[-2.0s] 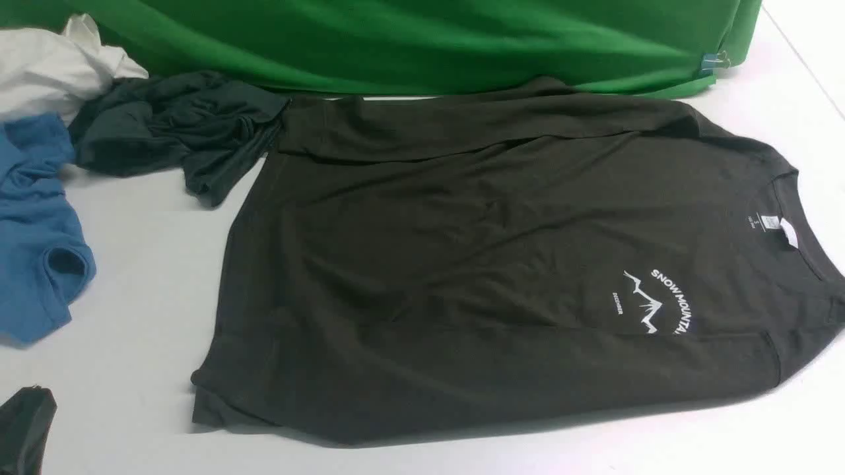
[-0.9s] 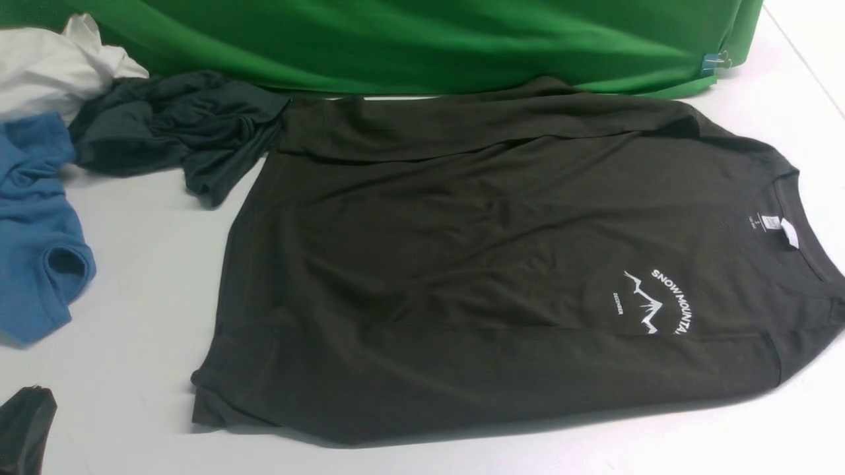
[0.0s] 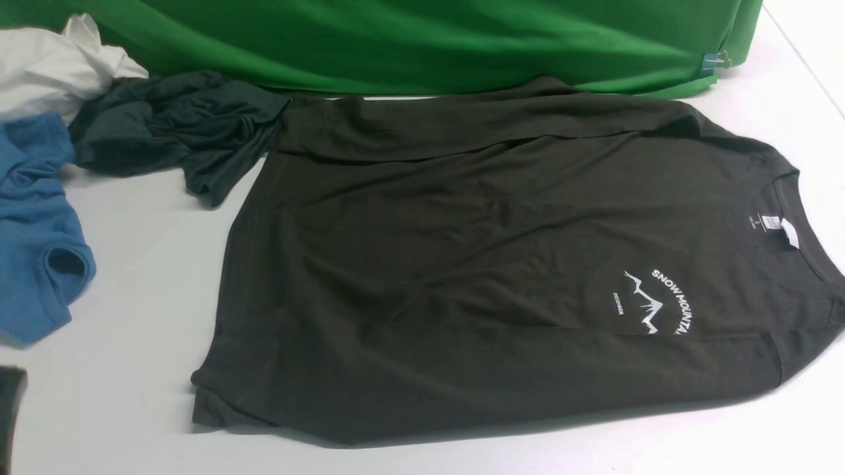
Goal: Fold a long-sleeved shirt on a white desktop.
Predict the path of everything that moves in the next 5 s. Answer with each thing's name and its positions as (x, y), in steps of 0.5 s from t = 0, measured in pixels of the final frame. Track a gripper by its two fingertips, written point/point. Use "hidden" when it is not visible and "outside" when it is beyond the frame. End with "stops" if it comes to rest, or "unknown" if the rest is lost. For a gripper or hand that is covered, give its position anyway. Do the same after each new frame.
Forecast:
robot's left gripper: (4, 378)/(7, 379) outside outside outside (121, 221)/(124, 221) (260, 288)/(277, 296) (271, 269)/(294, 304) (270, 309)/(282, 323) (295, 304)/(296, 305) (266, 278)/(278, 299) (270, 306)/(288, 342)
robot's right gripper: outside outside outside outside (788, 249)/(819, 247) (711, 317)/(738, 314) (712, 326)/(738, 315) (715, 338)/(741, 328) stops

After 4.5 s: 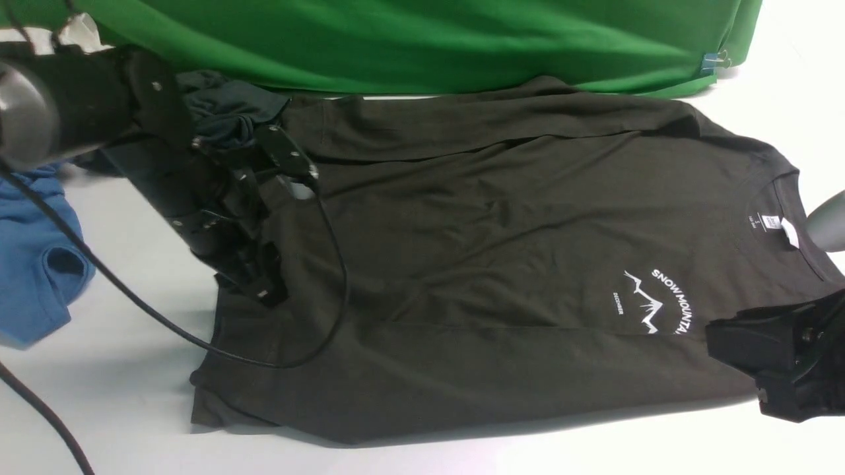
robot's left gripper: (266, 278)/(278, 299) (270, 306)/(288, 342) (292, 323)/(296, 331) (295, 282)/(297, 284) (294, 193)/(296, 196) (301, 186)/(304, 190) (244, 143)/(299, 142) (276, 145)/(328, 128) (297, 152)/(336, 133) (317, 139)/(327, 133) (314, 135)/(327, 127)
robot's right gripper: (715, 338)/(741, 328) (715, 338)/(741, 328) (715, 338)/(741, 328) (715, 338)/(741, 328) (713, 329)/(739, 318) (709, 300)/(735, 290) (702, 290)/(727, 281) (630, 165)/(658, 159) (624, 160)/(652, 154) (624, 159)/(651, 153) (626, 171)/(654, 164)

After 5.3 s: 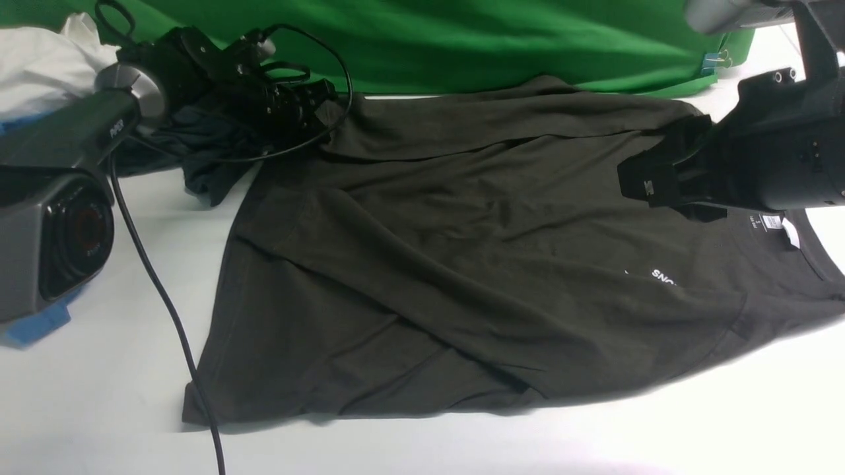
black long-sleeved shirt: (498, 252) (498, 258) (498, 263) (498, 264) (498, 265) (496, 267) (491, 270) (482, 280) stops
robot's left gripper: (322, 136)/(326, 134) (295, 145)/(298, 144) (280, 218)/(284, 217) (268, 221)/(298, 213) (164, 317)/(227, 310) (193, 431)/(247, 414) (173, 428)/(177, 428) (152, 409)/(156, 409) (156, 402)/(160, 402) (142, 390)/(146, 390) (111, 381)/(115, 381)
robot's right gripper: (628, 177)/(655, 170) (628, 177)/(655, 170) (628, 177)/(655, 170) (629, 177)/(656, 169) (646, 206)/(673, 197) (665, 201)/(694, 190) (735, 292)/(793, 266) (731, 343)/(739, 302) (725, 383)/(726, 337) (756, 372)/(756, 370) (742, 435)/(739, 387)

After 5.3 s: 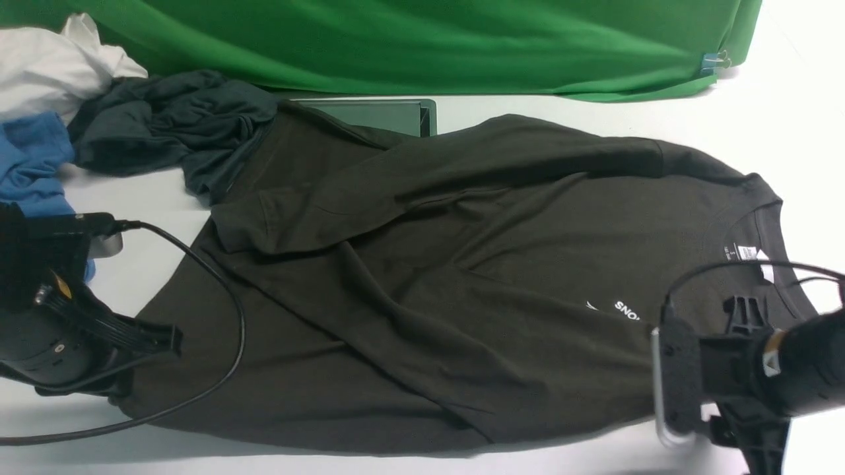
black long-sleeved shirt: (477, 286) (479, 290) (483, 284) (488, 255) (495, 237) (499, 234) (499, 234) (499, 234) (495, 237) (466, 252) (426, 267)
robot's left gripper: (114, 380)/(119, 380) (115, 378)/(120, 378) (76, 372)/(82, 371) (103, 238)/(107, 238) (227, 102)/(233, 102) (191, 129)/(251, 130) (143, 251)/(203, 224) (204, 249)/(246, 218) (239, 249)/(241, 247) (150, 298)/(154, 296) (70, 284)/(122, 265)
robot's right gripper: (702, 429)/(698, 384) (696, 410)/(695, 404) (750, 395)/(750, 392) (737, 271)/(738, 268) (665, 150)/(667, 147) (650, 185)/(676, 165) (694, 155)/(735, 142) (690, 180)/(730, 170) (688, 179)/(729, 169) (690, 209)/(730, 197) (640, 254)/(644, 253)

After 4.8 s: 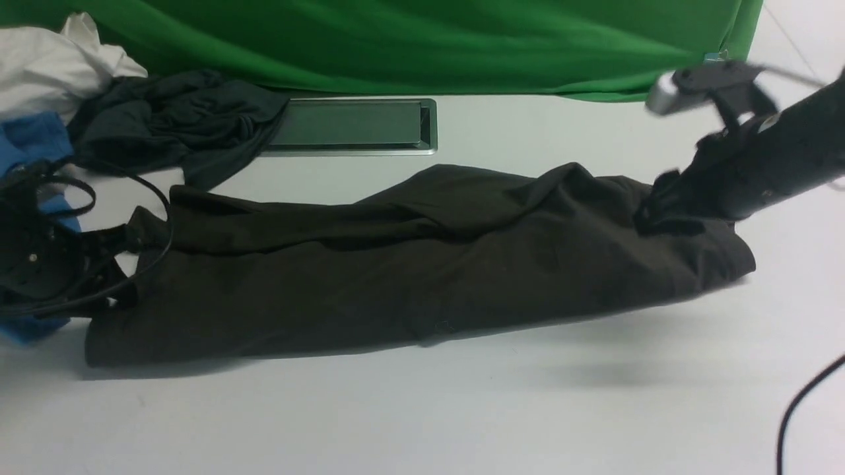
robot's left gripper: (108, 305)/(132, 294) (161, 219)/(222, 205) (237, 295)/(238, 295) (230, 297)/(232, 297) (117, 211)/(167, 206) (116, 240)/(183, 232) (155, 229)/(183, 212) (164, 200)/(165, 199) (100, 199)/(129, 184) (135, 224)/(166, 205) (149, 174)/(151, 172)
robot's right gripper: (639, 225)/(666, 217) (545, 268)/(547, 267) (450, 236)/(452, 235) (469, 32)/(479, 27) (489, 240)/(499, 234) (491, 266)/(503, 259) stops

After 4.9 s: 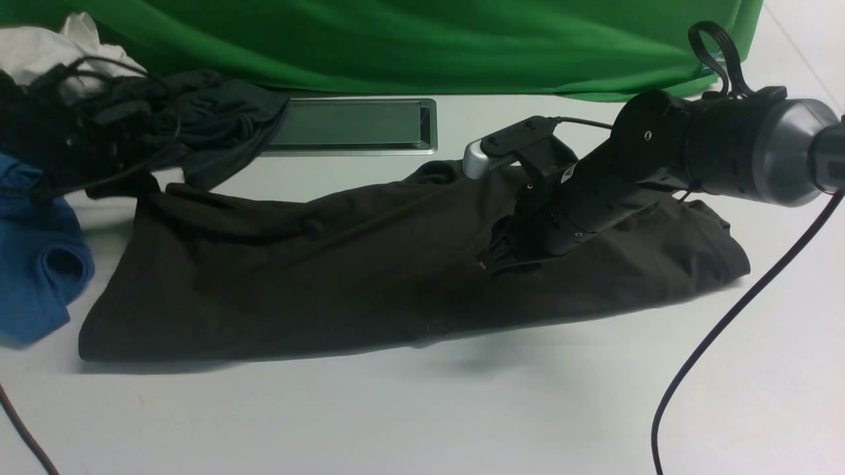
black long-sleeved shirt: (421, 261) (420, 260) (420, 260) (420, 260) (421, 261) (417, 263) (408, 264) (414, 258) (514, 264) (603, 267) (614, 268)
robot's left gripper: (150, 187)/(153, 185) (142, 192)/(145, 189) (113, 207)/(151, 185) (53, 261)/(117, 220) (90, 370)/(144, 314) (130, 343)/(170, 294) (87, 340)/(95, 330) (89, 114)/(95, 104) (671, 191)/(683, 191) (668, 208)/(737, 218) (382, 213)/(447, 211)
robot's right gripper: (488, 264)/(504, 255) (487, 264)/(504, 255) (488, 270)/(505, 261) (503, 230)/(526, 218) (513, 262)/(546, 244) (512, 256)/(546, 238) (525, 234)/(551, 221) (597, 130)/(599, 130) (673, 66)/(677, 64) (682, 79)/(693, 73) (653, 108)/(681, 96)

